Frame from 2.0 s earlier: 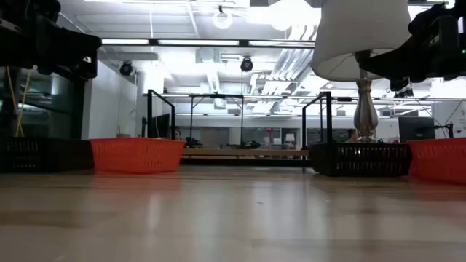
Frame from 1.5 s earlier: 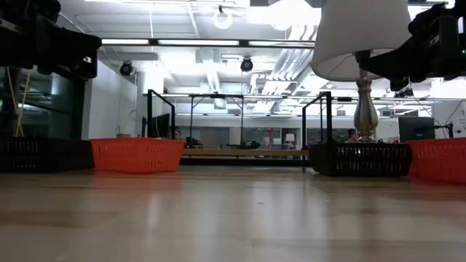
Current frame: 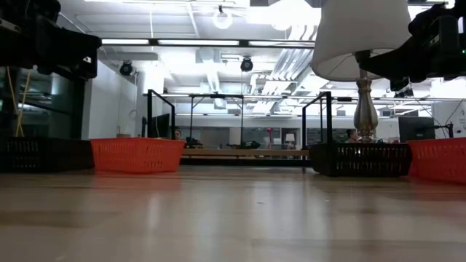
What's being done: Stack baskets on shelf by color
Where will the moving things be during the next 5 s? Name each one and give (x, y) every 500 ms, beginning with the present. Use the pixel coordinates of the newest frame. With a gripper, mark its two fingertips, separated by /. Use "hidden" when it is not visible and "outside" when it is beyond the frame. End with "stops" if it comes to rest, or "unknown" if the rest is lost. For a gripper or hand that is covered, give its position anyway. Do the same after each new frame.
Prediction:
red plastic basket: (460, 161) (460, 161) (460, 161) (460, 161) (460, 161) (460, 161) (460, 161) (460, 161) (461, 161) (462, 161) (439, 151)
robot's right gripper: (359, 66)/(359, 66) (359, 66)/(359, 66) (359, 66)/(359, 66) (359, 66)/(359, 66) (359, 66)/(359, 66) (359, 66)/(359, 66) (359, 66)/(359, 66) (379, 4)/(379, 5) (374, 67)/(373, 73) (433, 132)/(440, 133) (445, 174)/(453, 170)

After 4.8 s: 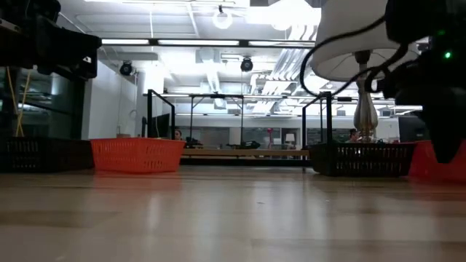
red plastic basket: (463, 161) (402, 135) (341, 109) (280, 84) (287, 122) (293, 129) (284, 135) stops
black plastic basket: (361, 159) (356, 159) (351, 159) (347, 159) stops
robot's right gripper: (442, 165)/(450, 162) (448, 146)/(448, 146) (310, 22)/(310, 22) (263, 69)/(263, 69) (267, 109)/(267, 109) (269, 122)/(269, 122) (260, 118)/(265, 119) (258, 102)/(267, 103) (299, 114)/(299, 113) (286, 118)/(286, 118) (284, 119)/(284, 119)

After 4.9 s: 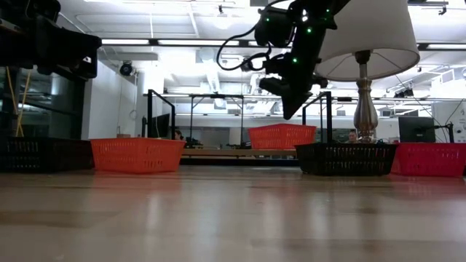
robot's right gripper: (286, 119)/(286, 119) (284, 133)/(284, 133) (272, 133)/(272, 133) (253, 122)/(253, 122) (265, 128)/(265, 128) (269, 136)/(269, 136) (268, 132)/(268, 132) (276, 132)/(276, 132) (287, 133)/(287, 133) (277, 131)/(277, 131) (289, 134)/(289, 134)

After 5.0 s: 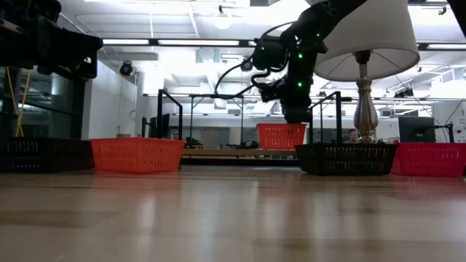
robot's right gripper: (289, 134)/(289, 134) (300, 132)/(300, 132) (269, 124)/(269, 124) (270, 72)/(270, 72) outside outside outside outside outside outside outside

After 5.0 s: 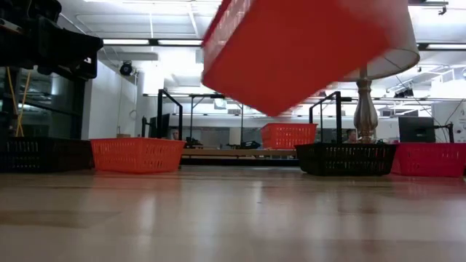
red plastic basket: (290, 38) (274, 76) (283, 91) (287, 105) (288, 111) (290, 113) (290, 121) (290, 132) stops
robot's right gripper: outside (282, 66)/(282, 66) (288, 87)/(288, 87) (292, 103)/(292, 103) (289, 106)/(289, 106) (291, 107)/(291, 107) (291, 107)/(291, 107) (284, 99)/(284, 94) (262, 87)/(263, 88) (253, 93)/(253, 93) (250, 118)/(250, 118)

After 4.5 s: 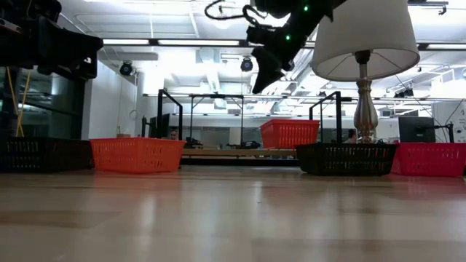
robot's left gripper: (101, 43)/(101, 43) (101, 43)/(101, 43) (101, 43)/(101, 43) (101, 43)/(101, 43) (101, 43)/(101, 43) (101, 43)/(101, 43) (101, 40)/(101, 40) outside (143, 88)/(146, 79) (126, 133)/(137, 134) (120, 146)/(131, 149)
robot's right gripper: (253, 93)/(253, 93) (250, 118)/(250, 118) (260, 132)/(260, 132) (266, 129)/(266, 129) (253, 109)/(253, 109) (283, 71)/(283, 71) outside outside outside (307, 3)/(307, 3) (307, 5)/(307, 5)

